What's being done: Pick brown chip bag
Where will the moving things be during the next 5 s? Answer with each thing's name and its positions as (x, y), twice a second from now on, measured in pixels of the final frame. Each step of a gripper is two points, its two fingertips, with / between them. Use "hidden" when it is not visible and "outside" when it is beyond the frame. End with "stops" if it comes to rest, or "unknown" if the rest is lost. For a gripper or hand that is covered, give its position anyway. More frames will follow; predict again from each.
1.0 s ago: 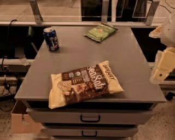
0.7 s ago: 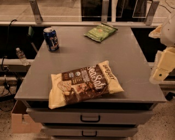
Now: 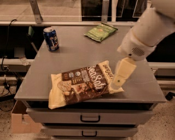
robot gripper: (114, 87)/(117, 68) (99, 89)/(102, 72) (96, 86)/(99, 76) (95, 79)/(96, 76) (94, 70)/(95, 68) (96, 72)/(97, 68) (98, 78)/(100, 71) (98, 85)/(103, 73) (98, 90)/(104, 74) (100, 92)/(105, 78) (100, 88)/(103, 81)

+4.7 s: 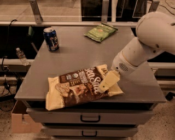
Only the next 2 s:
brown chip bag: (81, 87) (82, 85) (81, 83) (78, 74) (73, 52)
robot gripper: (100, 91)/(104, 80) (100, 86)/(102, 81) (97, 76)/(98, 74) (90, 60)/(91, 57) (80, 34)/(80, 31)

